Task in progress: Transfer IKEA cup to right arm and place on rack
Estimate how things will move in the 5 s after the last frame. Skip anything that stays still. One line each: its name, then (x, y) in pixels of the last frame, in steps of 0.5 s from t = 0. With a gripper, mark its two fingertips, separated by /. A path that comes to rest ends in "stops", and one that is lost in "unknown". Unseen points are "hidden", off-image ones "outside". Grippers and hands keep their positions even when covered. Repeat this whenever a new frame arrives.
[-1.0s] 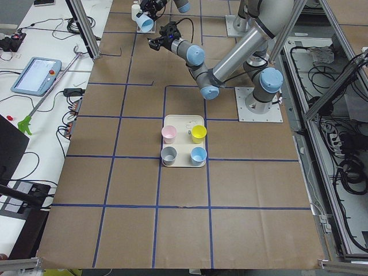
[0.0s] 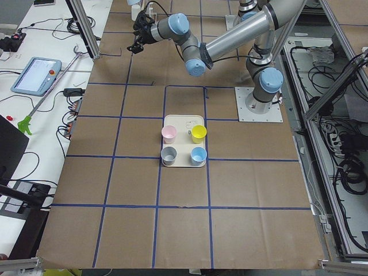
robot's left gripper: (129, 49)/(135, 34) (143, 58)/(145, 45) (169, 51)/(169, 38) (173, 49)/(173, 37) (174, 53)/(174, 41) stops

